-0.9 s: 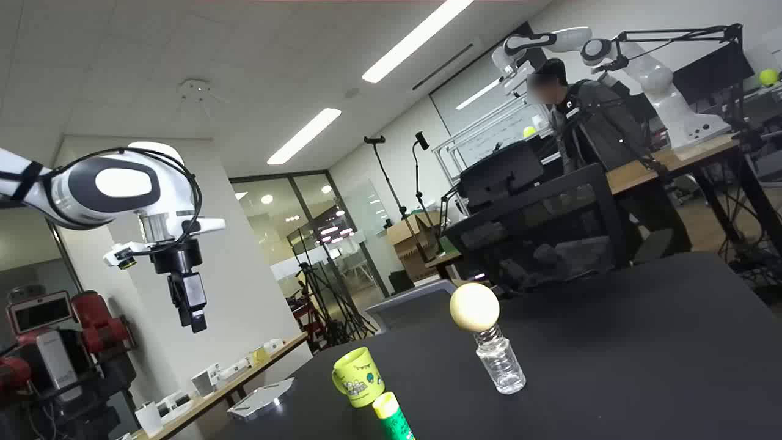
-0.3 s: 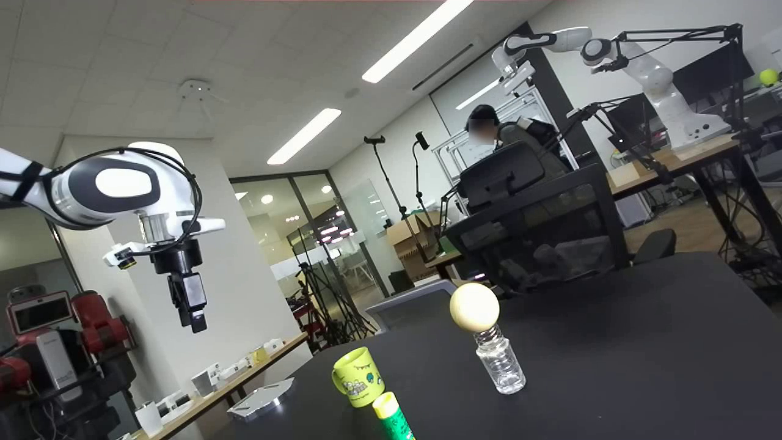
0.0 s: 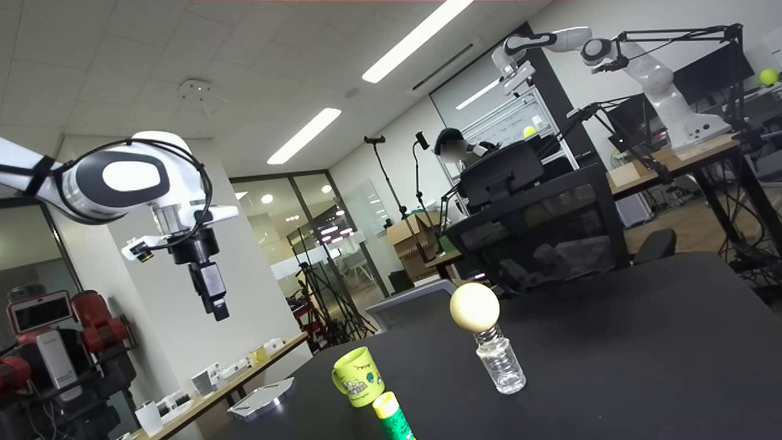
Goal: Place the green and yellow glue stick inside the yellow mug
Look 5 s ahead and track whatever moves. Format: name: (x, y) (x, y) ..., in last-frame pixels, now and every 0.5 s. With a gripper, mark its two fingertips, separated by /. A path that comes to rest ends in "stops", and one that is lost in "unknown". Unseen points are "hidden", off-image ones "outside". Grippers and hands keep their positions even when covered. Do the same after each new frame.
gripper: (221, 319)/(212, 313) (305, 287)/(299, 277) (345, 315)/(351, 301) (365, 354)/(376, 327) (386, 392)/(395, 354) (422, 422)/(423, 374) (424, 424)/(425, 375) (415, 426)/(409, 383) (403, 425)/(391, 389) (402, 422)/(386, 390) (401, 433)/(389, 407)

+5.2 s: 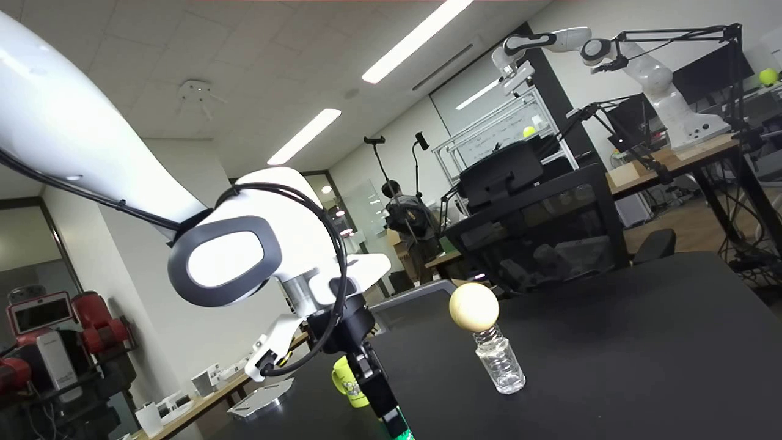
green and yellow glue stick: (401, 433) (392, 428) (365, 407) (362, 407) (359, 406) (353, 392) (343, 351) (336, 326) (336, 332) (340, 352) (351, 364)
gripper: (400, 433)/(391, 414) (391, 427)/(385, 414) (361, 391)/(356, 380) (349, 384)/(345, 372) (350, 388)/(346, 376) (353, 373)/(348, 364) (345, 324)/(339, 324) (335, 310)/(327, 312) (334, 319)/(326, 320) (341, 345)/(333, 345) (347, 349)/(332, 349)

